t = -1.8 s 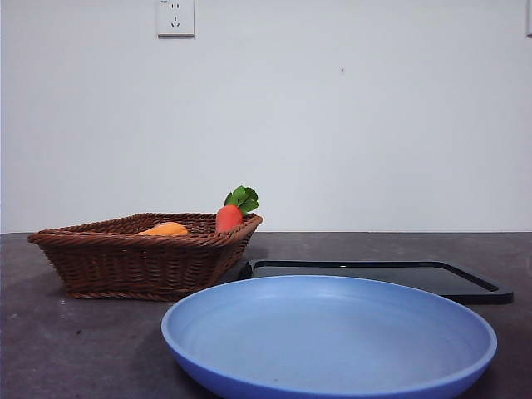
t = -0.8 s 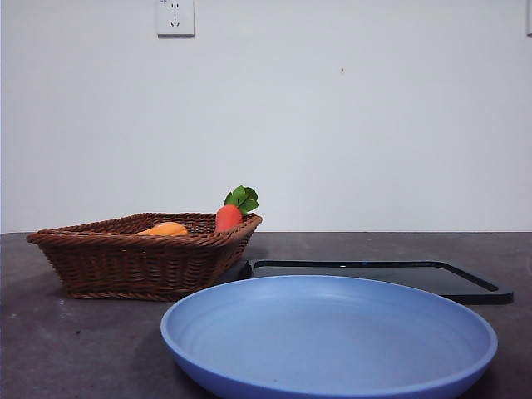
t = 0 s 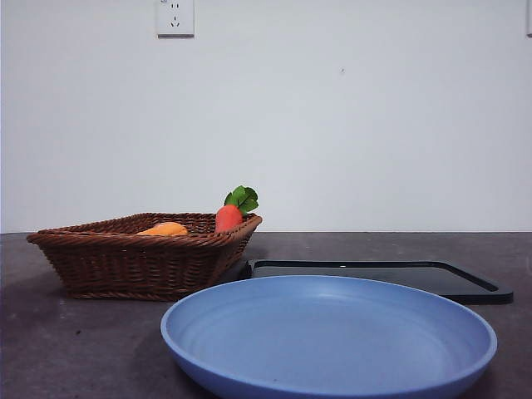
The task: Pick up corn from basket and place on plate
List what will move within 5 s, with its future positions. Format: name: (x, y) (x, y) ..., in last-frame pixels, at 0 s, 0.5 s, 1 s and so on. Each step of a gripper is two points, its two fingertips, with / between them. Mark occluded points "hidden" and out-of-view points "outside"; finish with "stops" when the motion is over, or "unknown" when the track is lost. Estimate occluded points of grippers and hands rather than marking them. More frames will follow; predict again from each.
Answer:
blue plate: (329, 341) (329, 341) (329, 341) (329, 341) (341, 334) (370, 204) (394, 98) (397, 122) (378, 171) (352, 216) (360, 218)
orange corn cob: (160, 237) (160, 237) (160, 237) (160, 237) (160, 237) (160, 237) (160, 237) (158, 204) (180, 134) (289, 145) (342, 195)
left gripper: outside outside outside outside outside outside (132, 232)/(180, 227) (136, 206)/(178, 207) (155, 133)/(198, 135) (253, 143)/(313, 145) (300, 172)/(364, 155)
right gripper: outside outside (451, 223)/(496, 250) (430, 322)/(456, 337) (439, 304)/(451, 311) (481, 182)/(491, 191) (515, 83)/(525, 95) (514, 104)/(524, 116) (486, 156)/(496, 166) (452, 214)/(462, 220) (459, 218)/(470, 224)

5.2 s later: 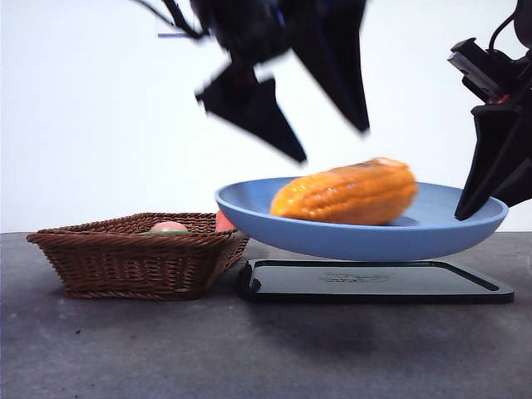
blue plate: (362, 218) (387, 239) (357, 253) (355, 264) stops
orange corn cob: (346, 195) (405, 226) (369, 243) (367, 255) stops
right gripper: (460, 218)/(471, 224) (481, 230)/(491, 236) (431, 247)/(440, 253) (434, 249)/(452, 258) (454, 147)/(480, 162) (474, 2)/(495, 17) outside outside outside outside outside

